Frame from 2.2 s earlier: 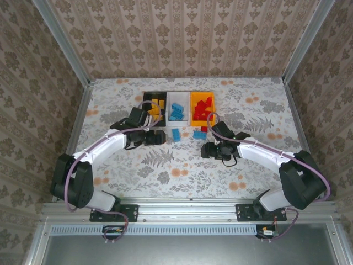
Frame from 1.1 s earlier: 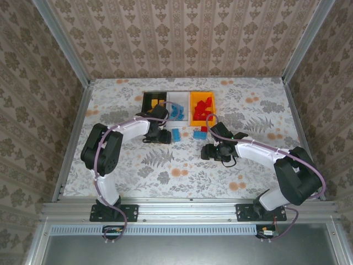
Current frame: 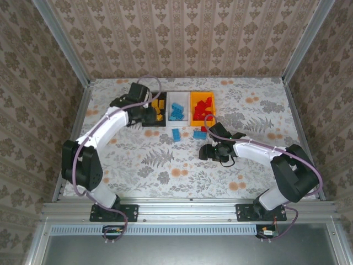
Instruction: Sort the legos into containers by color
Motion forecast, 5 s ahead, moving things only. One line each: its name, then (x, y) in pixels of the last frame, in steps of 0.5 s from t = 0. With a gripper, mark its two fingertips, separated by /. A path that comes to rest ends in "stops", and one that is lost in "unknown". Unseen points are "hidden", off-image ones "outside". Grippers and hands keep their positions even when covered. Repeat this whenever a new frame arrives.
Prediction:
robot's left gripper: (147, 117)/(153, 117) (149, 112)/(157, 112) (143, 114)/(159, 114) (162, 136)/(181, 138) (169, 140)/(185, 142) (170, 136)/(178, 137) (172, 140)/(177, 141) (169, 137)/(174, 137) (170, 100)/(175, 100) (174, 108)/(180, 109) (171, 110)/(182, 111)
robot's right gripper: (202, 157)/(215, 158) (203, 159)/(216, 161) (203, 159)/(216, 161) (202, 160)/(214, 162) (202, 159)/(214, 161) (202, 160)/(214, 161) (201, 160)/(214, 161) (200, 161)/(212, 162) (200, 161)/(212, 162) (200, 161)/(213, 162) (198, 147)/(211, 148)

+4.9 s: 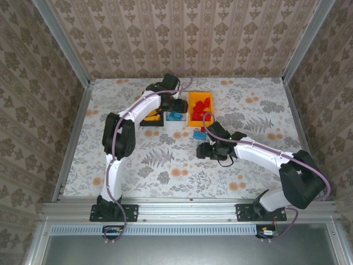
blue lego brick: (200, 135) (200, 135) (200, 135) (200, 135) hidden hidden hidden hidden hidden (177, 107) (177, 107)
robot's left gripper: (173, 109)/(184, 110) (159, 118)/(172, 120) (147, 140)/(162, 140) (144, 143)/(158, 143) (144, 142)/(158, 142) (143, 145)/(157, 144) (142, 148)/(156, 147) (140, 149)/(154, 146) (142, 146)/(155, 144) stops
robot's right gripper: (200, 155)/(213, 156) (198, 133)/(211, 134) (191, 137)/(210, 138) (193, 134)/(206, 136) (194, 135)/(205, 137) (178, 97)/(190, 98) (168, 99)/(179, 98) (170, 95)/(185, 94) (176, 96)/(193, 95) (198, 109)/(216, 107) (204, 140)/(220, 139)

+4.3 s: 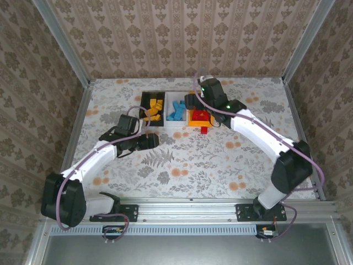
robot's left gripper: (143, 144)/(157, 142) (142, 145)/(156, 142) (140, 148)/(154, 146) (138, 150)/(152, 147) (138, 151)/(152, 147) (137, 152)/(151, 148) (136, 152)/(150, 148) (138, 151)/(152, 147) (138, 150)/(152, 146) (136, 151)/(152, 146) (135, 152)/(150, 146)
robot's right gripper: (189, 98)/(207, 96) (207, 135)/(223, 135) (202, 143)/(217, 142) (195, 133)/(209, 133) (199, 132)/(210, 132) (202, 128)/(210, 129) (205, 129)/(210, 130) (215, 140)/(221, 141) (211, 99)/(218, 99) (201, 87)/(207, 87) (195, 101)/(200, 101)

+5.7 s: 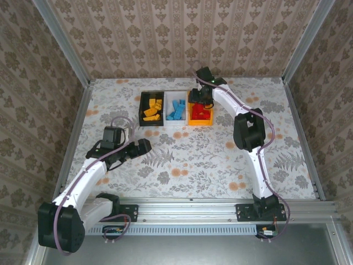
robot's left gripper: (134, 153)/(149, 146) (134, 153)/(149, 147) (134, 141)/(149, 136) (119, 124)/(137, 119) (104, 131)/(125, 128) (96, 133)/(117, 127) (96, 129)/(117, 126) (101, 127)/(121, 125) (104, 125)/(123, 124) stops
robot's right gripper: (192, 101)/(201, 102) (192, 103)/(201, 105) (192, 97)/(200, 99) (211, 87)/(222, 86) (231, 106)/(251, 103) (236, 118)/(256, 117) (236, 117)/(256, 116) (237, 117)/(256, 117) (237, 119)/(256, 119) (237, 124)/(256, 125) (237, 124)/(257, 124)

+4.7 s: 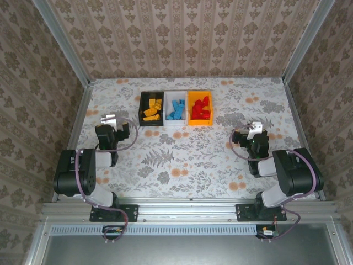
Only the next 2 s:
robot's right gripper: (237, 128)/(256, 128) (237, 119)/(256, 120) stops

